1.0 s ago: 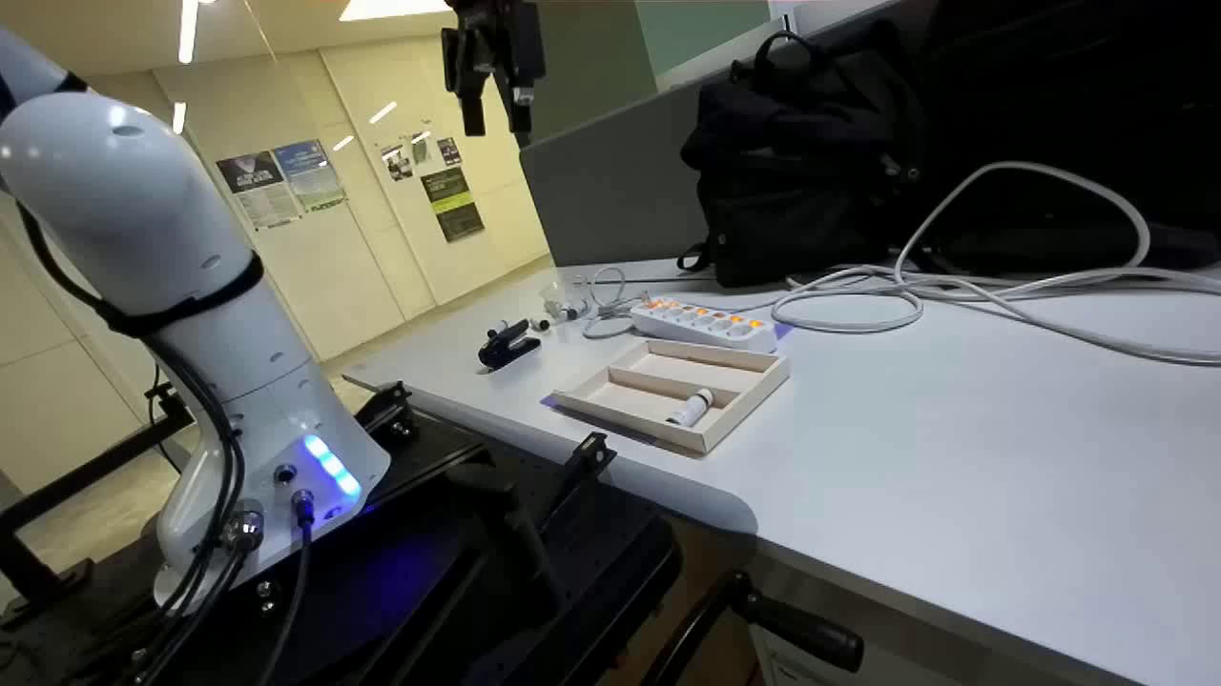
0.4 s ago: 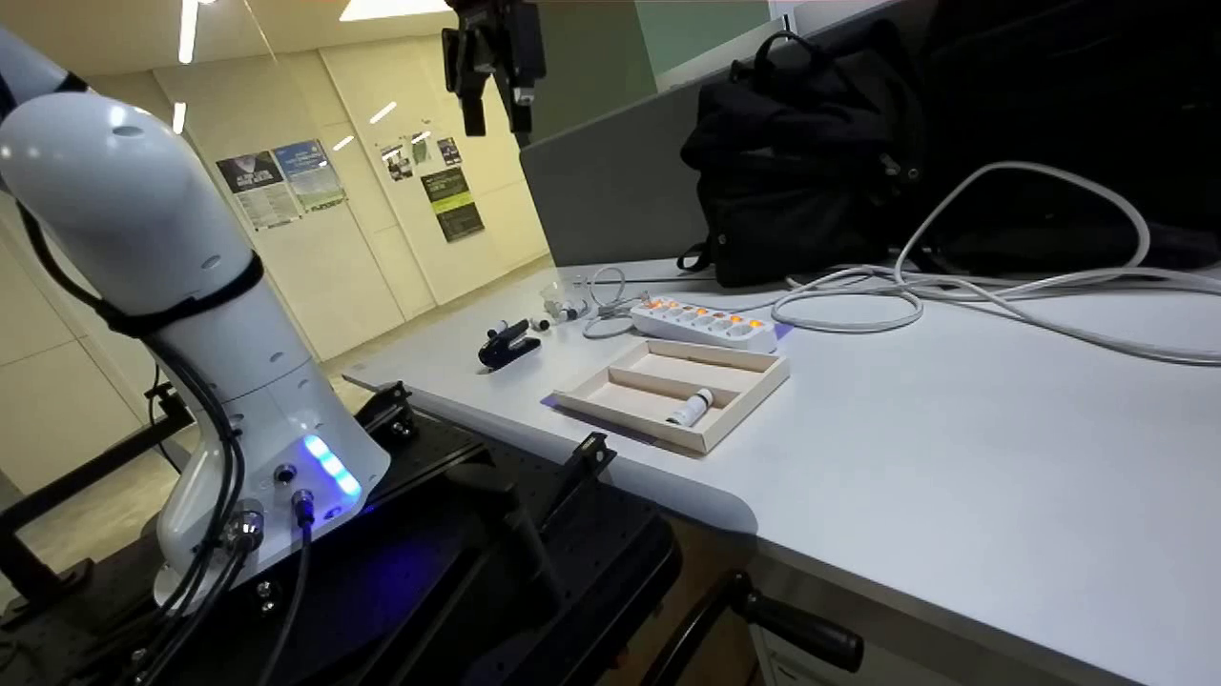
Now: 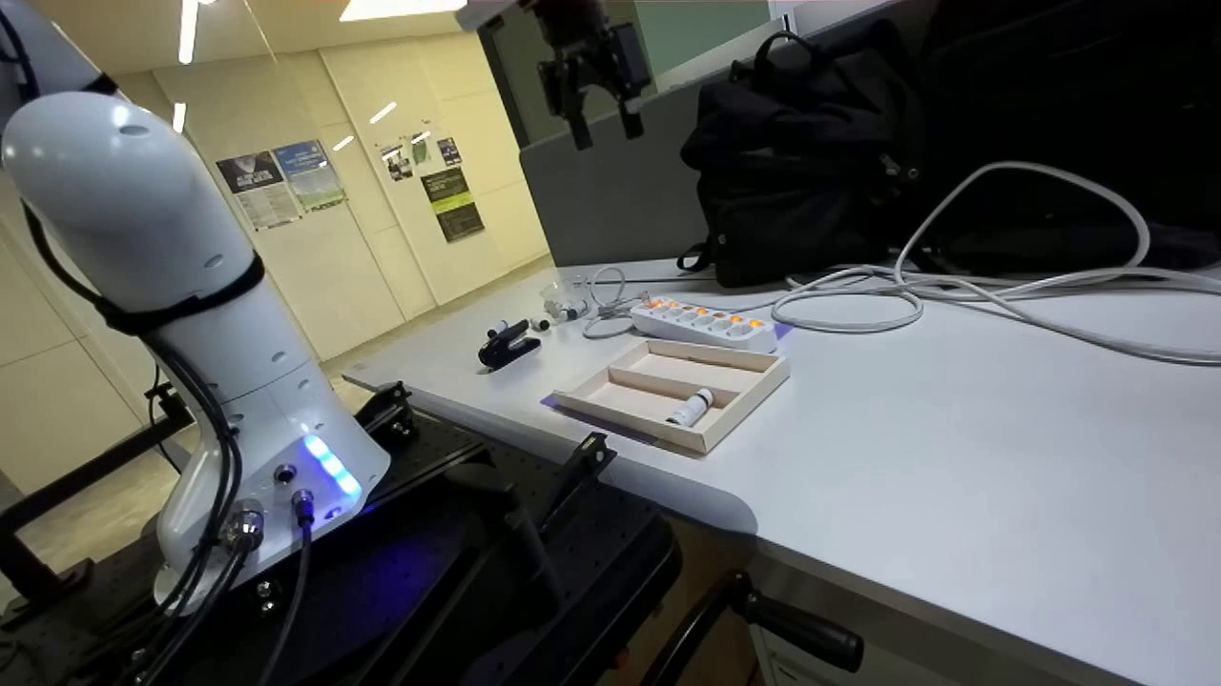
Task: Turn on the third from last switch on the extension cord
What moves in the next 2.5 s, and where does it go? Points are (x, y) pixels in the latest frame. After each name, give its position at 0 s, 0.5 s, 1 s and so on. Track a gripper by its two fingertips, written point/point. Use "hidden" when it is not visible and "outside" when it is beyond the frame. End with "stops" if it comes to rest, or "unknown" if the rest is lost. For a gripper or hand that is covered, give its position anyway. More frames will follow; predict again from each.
black robot gripper: (584, 149)/(633, 137) (688, 213)/(716, 202) (710, 265)/(717, 261) (717, 296)/(723, 295) (718, 311)/(725, 309) (715, 314)/(723, 313)

